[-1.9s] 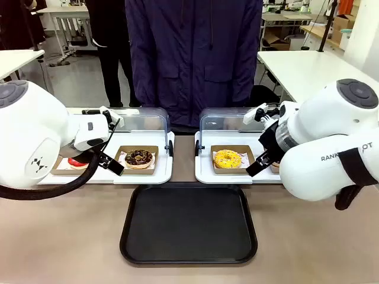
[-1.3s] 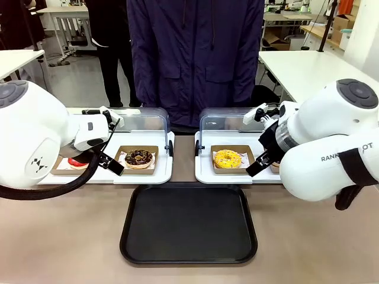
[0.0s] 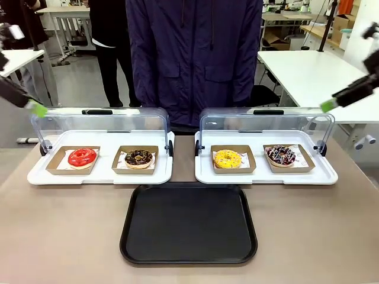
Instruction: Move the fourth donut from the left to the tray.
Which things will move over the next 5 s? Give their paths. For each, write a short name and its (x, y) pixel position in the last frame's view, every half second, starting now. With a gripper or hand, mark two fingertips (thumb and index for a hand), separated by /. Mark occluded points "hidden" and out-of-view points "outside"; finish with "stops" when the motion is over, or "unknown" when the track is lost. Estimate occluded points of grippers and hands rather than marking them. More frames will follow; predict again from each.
robot's left gripper: (46, 120)/(43, 112) outside/(6, 104) outside outside stops
robot's right gripper: (336, 101)/(326, 109) (368, 98)/(368, 106) (377, 107)/outside (378, 104)/outside stops

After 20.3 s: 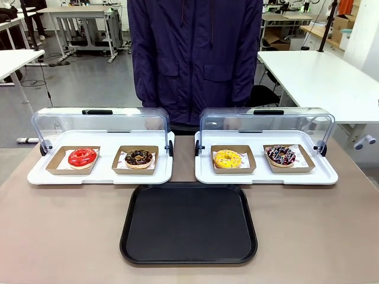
hand on the left: (159, 126)/(155, 130) (160, 126)/(156, 130) (160, 126)/(156, 130) (157, 126)/(153, 130) (149, 126)/(145, 130) (139, 127)/(135, 131) (141, 127)/(137, 131) (153, 127)/(149, 131) stops
hand on the right: (226, 126)/(230, 131) (227, 126)/(232, 131) (262, 95)/(265, 108) (295, 94)/(299, 110) (293, 98)/(297, 113) stops
robot's right gripper: (378, 104)/outside (378, 104)/outside (378, 104)/outside (378, 104)/outside (378, 104)/outside (378, 104)/outside (378, 105)/outside (348, 103)/(354, 118) (319, 136)/(325, 157) (312, 149)/(319, 172) (311, 148)/(319, 171)

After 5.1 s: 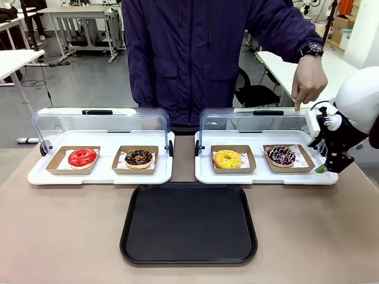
chocolate donut with white drizzle in paper box: (288, 159) (288, 159) (288, 159) (288, 159) (288, 159) (288, 159) (287, 156) (286, 155) (286, 152) (285, 145) (285, 141)
hand on the right: (294, 99)/(297, 113) (294, 99)/(298, 113) (294, 99)/(298, 113) (294, 99)/(297, 113) (294, 99)/(297, 113) (294, 99)/(297, 113) (293, 99)/(297, 113) (255, 113)/(258, 123) (230, 124)/(233, 130) (228, 126)/(232, 131) (227, 126)/(231, 131)
robot's right gripper: (310, 148)/(317, 171) (307, 153)/(314, 176) (305, 150)/(312, 173) (302, 150)/(308, 172) (301, 155)/(307, 176) (301, 159)/(306, 173) (303, 166)/(305, 170) (304, 169)/(304, 169) (304, 167)/(304, 168) (307, 159)/(307, 159) (300, 159)/(300, 159)

